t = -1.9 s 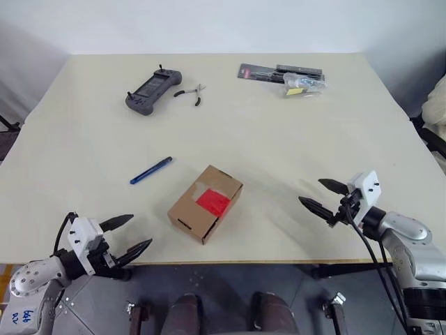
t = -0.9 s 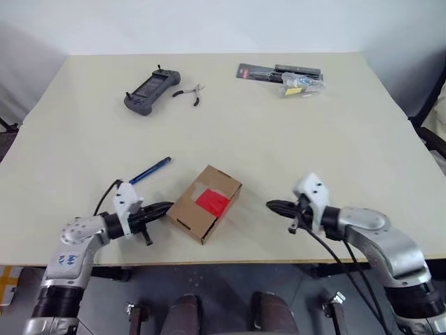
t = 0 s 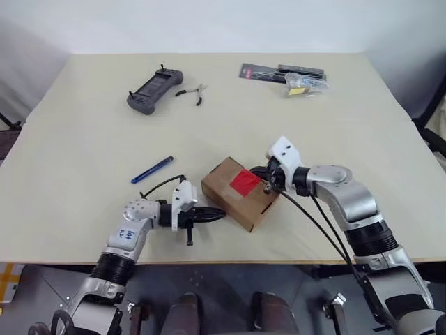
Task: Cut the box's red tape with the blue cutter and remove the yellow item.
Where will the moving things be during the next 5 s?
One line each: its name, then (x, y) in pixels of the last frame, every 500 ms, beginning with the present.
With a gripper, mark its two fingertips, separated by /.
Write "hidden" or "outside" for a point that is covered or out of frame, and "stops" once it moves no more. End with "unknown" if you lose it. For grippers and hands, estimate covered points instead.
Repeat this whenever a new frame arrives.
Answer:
cardboard box with red tape: (240, 193) (241, 193) (241, 193) (248, 199) (248, 200) (242, 201) (248, 200) (247, 200) (245, 200) (241, 200) (234, 200)
blue cutter: (151, 170) (153, 170) (155, 169) (157, 168) (153, 169) (146, 172) (153, 169) (152, 169) (151, 170) (148, 172) (139, 206)
left gripper: (226, 211)/(226, 214) (218, 195)/(218, 198) (210, 178)/(209, 182) (214, 180)/(213, 183) (194, 161)/(201, 177) (92, 191)/(116, 207) (66, 207)/(92, 220) (119, 171)/(137, 187) (138, 170)/(146, 180) (139, 176)/(140, 180) (125, 209)/(127, 215)
right gripper: (249, 170)/(249, 172) (258, 189)/(258, 192) (266, 209)/(266, 212) (282, 222)/(282, 225) (339, 167)/(323, 181) (325, 158)/(308, 180) (312, 151)/(298, 177) (300, 163)/(284, 189) (305, 169)/(286, 193) (303, 163)/(285, 189) (237, 159)/(232, 184)

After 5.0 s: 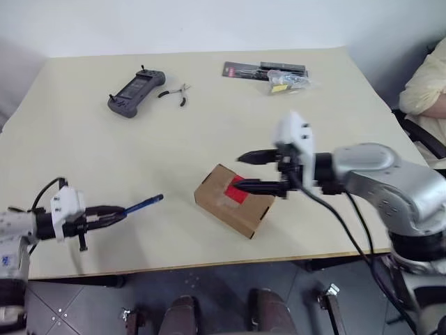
blue cutter: (139, 206) (142, 220) (144, 234) (145, 237) (146, 236) (147, 236) (151, 240) (152, 242) stops
left gripper: (125, 209)/(127, 215) (128, 222)/(129, 228) (130, 235)/(131, 241) (132, 236)/(133, 243) (134, 235)/(135, 241) (136, 236)/(137, 241) (138, 233)/(142, 247) (142, 228)/(149, 257) (142, 232)/(149, 257) (142, 240)/(145, 253) (142, 244)/(145, 254)
right gripper: (237, 159)/(232, 184) (207, 188)/(205, 206) (178, 218)/(178, 227) (159, 224)/(161, 229) (164, 225)/(167, 229) (160, 227)/(163, 232) (165, 224)/(168, 227) (172, 223)/(174, 225) (171, 226)/(173, 230) (168, 231)/(170, 235) (166, 232)/(169, 237)

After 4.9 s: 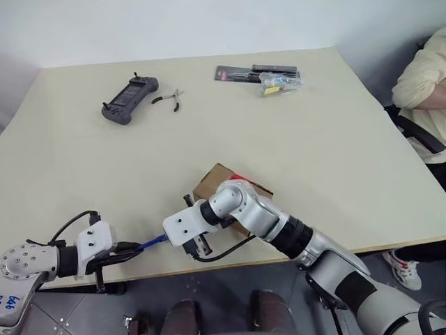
left gripper: (141, 244)/(144, 250) (146, 244)/(151, 271) (146, 238)/(154, 270) (142, 228)/(148, 258) (142, 238)/(145, 250) (146, 243)/(149, 263) (149, 235)/(157, 265) (148, 233)/(154, 266) (139, 230)/(144, 264) (136, 234)/(140, 259) (138, 241)/(140, 255)
right gripper: (166, 233)/(169, 239) (167, 226)/(169, 228) (171, 222)/(172, 224) (170, 223)/(171, 225) (168, 224)/(169, 227) (166, 226)/(168, 229) (166, 226)/(167, 229) (165, 226)/(167, 228) (168, 223)/(169, 225) stops

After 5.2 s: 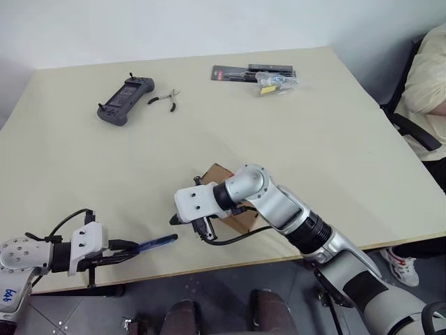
blue cutter: (148, 246) (145, 248) (144, 249) (154, 227) (165, 199) (177, 171) (186, 164) (192, 159) (202, 153) (217, 144) (235, 135)
left gripper: (139, 244)/(139, 253) (138, 246)/(139, 254) (138, 246)/(139, 255) (146, 226)/(147, 234) (155, 201)/(158, 208) (164, 176)/(168, 181) (173, 169)/(176, 175) (179, 164)/(182, 170) (173, 163)/(181, 174) (162, 161)/(177, 180) (161, 161)/(180, 186)
right gripper: (169, 222)/(171, 224) (167, 239)/(171, 244) (157, 244)/(161, 248) (170, 215)/(169, 222) (189, 179)/(181, 191) (207, 142)/(193, 159) (202, 146)/(188, 166) (198, 150)/(187, 169) (203, 149)/(203, 155) (221, 139)/(221, 144) (241, 130)/(242, 135)

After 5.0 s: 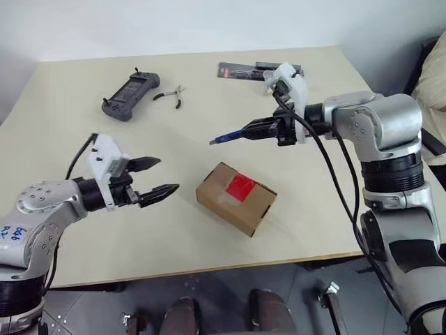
cardboard box with red tape: (236, 199) (241, 198) (241, 198) (243, 198) (244, 198) (247, 199) stops
blue cutter: (235, 135) (259, 147) (260, 161) (266, 167) (266, 166) (274, 170) (279, 172) (277, 175) (277, 175) (299, 184) (322, 167)
left gripper: (161, 161)/(180, 186) (225, 178)/(225, 181) (232, 182)/(232, 185) (235, 183)/(235, 186) (236, 183)/(236, 186) (238, 183)/(238, 186) stops
right gripper: (241, 130)/(242, 135) (263, 144)/(264, 149) (264, 157)/(264, 162) (269, 163)/(269, 168) (272, 162)/(272, 167) (279, 166)/(279, 171) (285, 168)/(284, 174) (282, 171)/(281, 176) (281, 171)/(281, 176) (306, 181)/(306, 186) (330, 168)/(329, 172)

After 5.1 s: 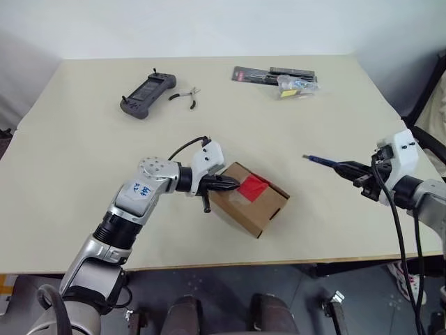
cardboard box with red tape: (249, 199) (245, 199) (244, 198) (241, 198) (224, 200) (217, 195) stops
blue cutter: (326, 163) (332, 185) (333, 185) (335, 185) hidden hidden hidden (331, 182) (331, 183) (330, 183) (323, 181)
left gripper: (240, 182)/(240, 186) (230, 165)/(230, 168) (219, 182)/(219, 184) (210, 216)/(210, 219) (199, 196)/(198, 200) (193, 185)/(193, 188) (205, 180)/(205, 183) (216, 174)/(216, 177) (215, 174)/(215, 177) stops
right gripper: (334, 164)/(333, 167) (344, 169)/(327, 182) (312, 162)/(297, 174) (260, 176)/(260, 179) (239, 181)/(240, 184) (236, 181)/(236, 185) (243, 173)/(234, 187) (249, 165)/(231, 188) (259, 176)/(242, 194) (270, 190)/(253, 200) (241, 187)/(240, 190)

